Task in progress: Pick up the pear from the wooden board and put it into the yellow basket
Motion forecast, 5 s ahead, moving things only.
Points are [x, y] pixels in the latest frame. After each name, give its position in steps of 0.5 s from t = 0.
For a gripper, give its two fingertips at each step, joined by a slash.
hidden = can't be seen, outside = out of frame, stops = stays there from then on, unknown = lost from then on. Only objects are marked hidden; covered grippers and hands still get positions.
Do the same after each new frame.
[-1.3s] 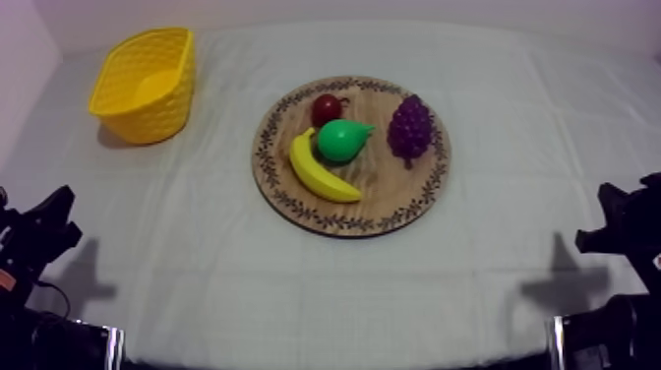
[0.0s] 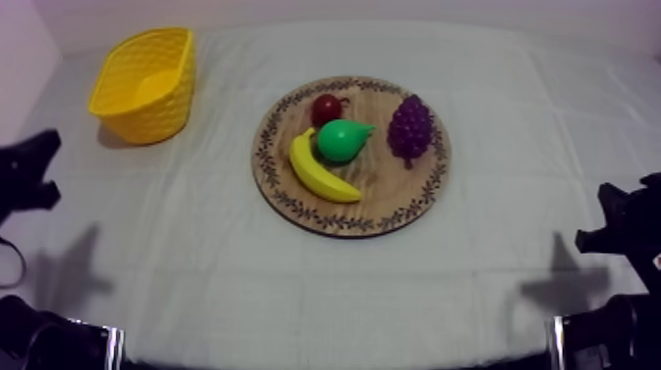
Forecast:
green toy pear: [342, 141] [342, 141] [342, 141] [342, 141] [342, 141] [342, 141] [340, 141] [289, 107] [205, 49] [139, 11] [143, 52]
robot's left gripper: [59, 138]/[59, 138] [143, 5]/[143, 5] [292, 38]/[292, 38] [285, 92]/[302, 103] [271, 92]/[326, 131] [292, 107]/[341, 144] [315, 133]/[354, 164] [306, 135]/[342, 160] [222, 42]/[267, 64] [113, 22]/[155, 30] [123, 71]/[160, 74]

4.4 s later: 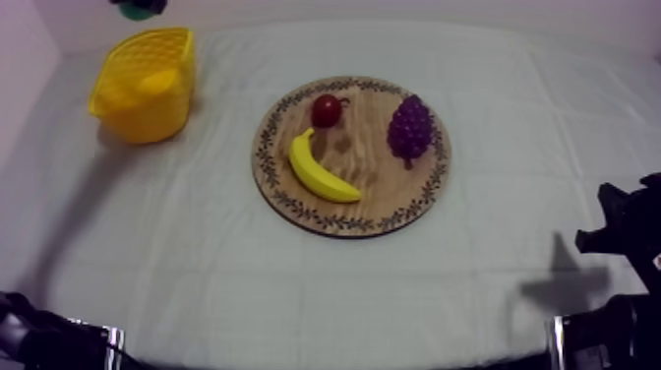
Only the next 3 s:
green toy pear: [138, 3] [143, 44] [147, 85] [167, 88] stops
robot's left gripper: [122, 15]/[165, 24] [118, 66]/[156, 69] [132, 90]/[169, 91] [146, 76]/[156, 77] [137, 60]/[137, 60] [87, 126]/[87, 126] [72, 211]/[72, 211]

